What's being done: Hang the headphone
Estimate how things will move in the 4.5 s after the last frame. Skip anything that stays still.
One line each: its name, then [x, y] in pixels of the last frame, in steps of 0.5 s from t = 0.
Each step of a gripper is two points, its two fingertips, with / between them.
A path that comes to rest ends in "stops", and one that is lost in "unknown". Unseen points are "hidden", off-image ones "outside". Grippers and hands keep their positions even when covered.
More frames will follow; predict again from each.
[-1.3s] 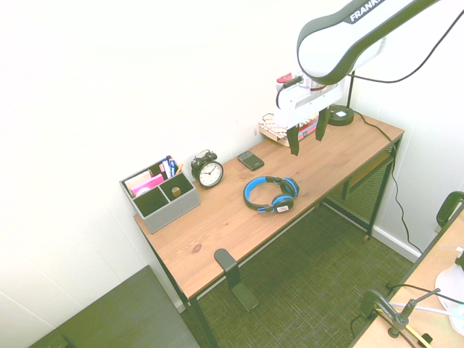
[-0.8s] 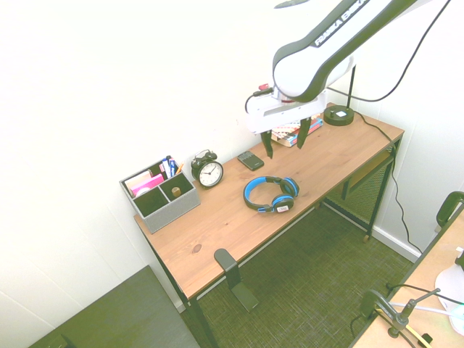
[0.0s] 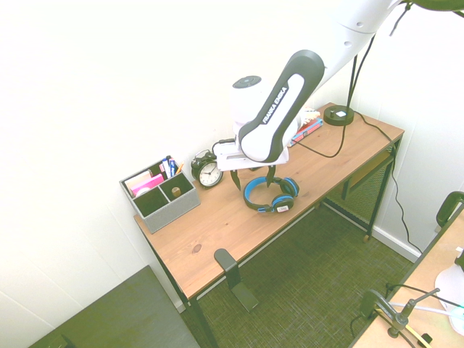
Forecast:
black and blue headphones: [271, 194] [272, 194] [273, 194] [275, 194] [269, 182] [275, 209] [272, 265] hidden hidden [242, 315]
robot gripper: [240, 191]/[268, 187] [242, 194]/[262, 191] [245, 197]/[256, 196] [246, 199]/[252, 198] [239, 185]/[244, 183] [243, 226]/[248, 223] [243, 278]/[247, 274] [237, 307]/[242, 303] [229, 318]/[237, 310] [220, 324]/[242, 305]

